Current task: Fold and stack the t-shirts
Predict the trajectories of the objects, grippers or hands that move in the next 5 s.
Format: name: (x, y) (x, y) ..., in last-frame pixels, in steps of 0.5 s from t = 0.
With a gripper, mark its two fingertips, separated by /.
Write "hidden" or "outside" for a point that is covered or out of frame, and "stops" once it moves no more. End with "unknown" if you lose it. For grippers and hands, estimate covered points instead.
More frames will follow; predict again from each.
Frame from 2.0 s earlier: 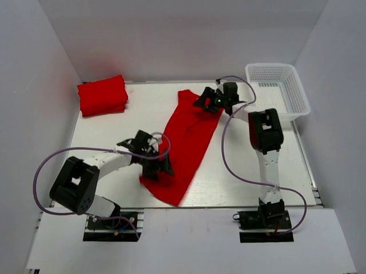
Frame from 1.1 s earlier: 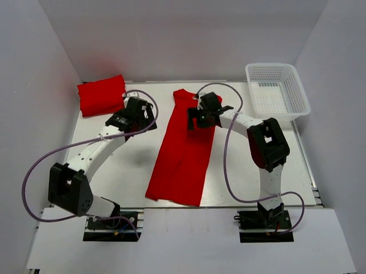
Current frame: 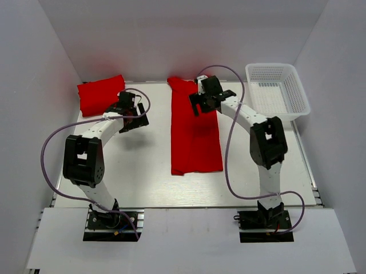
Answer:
robot's left gripper: (128, 130)/(145, 125) (125, 153)/(142, 147) (125, 153)/(142, 147) (126, 153)/(142, 147) (128, 154)/(144, 148) (129, 153)/(145, 147) (131, 151)/(147, 146) (132, 151)/(148, 146) (132, 152)/(149, 146) (135, 152)/(151, 147) (161, 152)/(175, 153)
robot's right gripper: (194, 114)/(209, 108) (179, 160)/(188, 148) (176, 171)/(184, 157) (176, 168)/(183, 155) (177, 168)/(180, 163) (187, 167)/(187, 167) (196, 168)/(196, 168) (194, 166)/(210, 161) (188, 163)/(204, 155) (208, 164)/(225, 161) (208, 151)/(225, 151)

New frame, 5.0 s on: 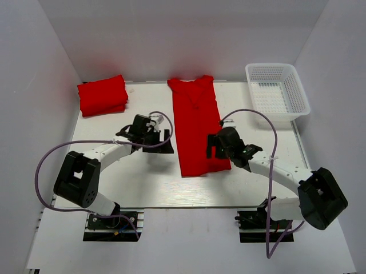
red t-shirt: (199, 127) (199, 127) (199, 127) (199, 126) (198, 120) (197, 111) (197, 108) stops
robot's left gripper: (159, 151)/(173, 152) (176, 166)/(190, 171) (181, 175)/(188, 177) (185, 177)/(185, 177) (183, 158)/(183, 158) (179, 120)/(179, 120) (175, 112)/(175, 112) (178, 109)/(178, 109) (159, 95)/(174, 91) (171, 130)/(186, 130) (173, 133)/(185, 133)
robot's right gripper: (207, 151)/(224, 151) (221, 160)/(237, 163) (219, 163)/(233, 165) (226, 167)/(226, 167) (223, 152)/(223, 152) (219, 121)/(219, 121) (215, 103)/(215, 103) (211, 101)/(212, 101) (207, 87)/(218, 92) (213, 120)/(225, 122) (213, 128)/(225, 130)

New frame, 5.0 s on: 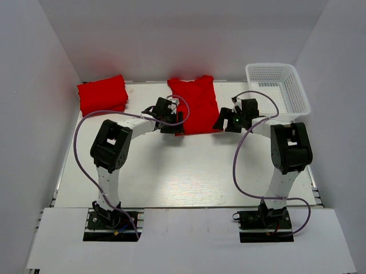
red t-shirt: (196, 106) (196, 108) (197, 118) (196, 130) (195, 126) (193, 120) (193, 119) (192, 119) (192, 119) (194, 119) (188, 118)
robot's left gripper: (174, 133)/(184, 133) (180, 133)/(180, 133) (178, 148)/(178, 148) (179, 141)/(179, 141) (171, 117)/(171, 117) (169, 105)/(169, 105) (169, 104)/(169, 104) (159, 110)/(173, 108) (168, 120)/(179, 119) (179, 120)/(179, 120) (174, 111)/(174, 111)
robot's right gripper: (213, 128)/(225, 130) (218, 131)/(218, 131) (222, 141)/(222, 141) (228, 138)/(228, 138) (223, 114)/(223, 114) (217, 101)/(217, 101) (213, 99)/(213, 99) (207, 98)/(218, 100) (211, 108)/(223, 109) (221, 114)/(234, 116) (226, 115)/(239, 117)

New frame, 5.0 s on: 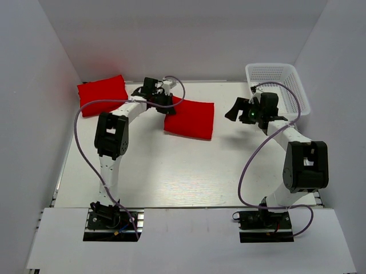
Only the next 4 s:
red t-shirt: (189, 119) (163, 103) (133, 87) (116, 82) (106, 82) (102, 87) (99, 91) stops
robot's left gripper: (174, 113)/(175, 113) (151, 88)/(151, 88) (127, 72)/(127, 73) (111, 67)/(111, 68) (96, 66)/(96, 67) (84, 77)/(85, 77) (73, 90)/(90, 89) (71, 87)/(89, 84) (98, 83)/(117, 80)
robot's right gripper: (226, 115)/(239, 117) (227, 110)/(239, 112) (227, 103)/(239, 106) (226, 101)/(237, 104) (221, 99)/(232, 102) (217, 96)/(228, 100) (215, 96)/(226, 99) (213, 95)/(225, 98) (216, 113)/(230, 114)

